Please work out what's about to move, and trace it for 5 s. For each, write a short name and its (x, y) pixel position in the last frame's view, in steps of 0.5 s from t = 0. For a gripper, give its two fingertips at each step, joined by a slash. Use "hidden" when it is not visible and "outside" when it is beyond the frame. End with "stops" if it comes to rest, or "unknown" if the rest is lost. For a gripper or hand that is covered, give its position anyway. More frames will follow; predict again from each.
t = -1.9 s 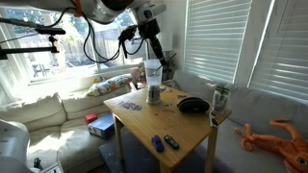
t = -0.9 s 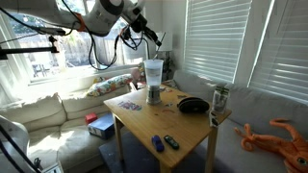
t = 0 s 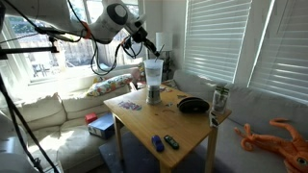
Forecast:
thin metal utensil: (158, 56) (157, 60) (157, 63) (156, 65) (155, 66) (155, 67) (155, 68) (155, 69) stops
gripper: (159, 56)/(158, 55) (158, 59)/(158, 59) (158, 62)/(157, 62) (157, 65)/(156, 64) stops

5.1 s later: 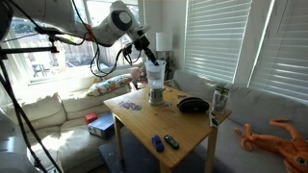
gripper: (158, 66)/(158, 66) (158, 65)/(158, 65) (158, 64)/(158, 64) (159, 63)/(159, 63) (158, 63)/(158, 63) (159, 63)/(159, 63) (160, 63)/(160, 62) (159, 63)/(159, 63) (159, 64)/(159, 64) (159, 61)/(158, 61) (154, 45)/(153, 41)

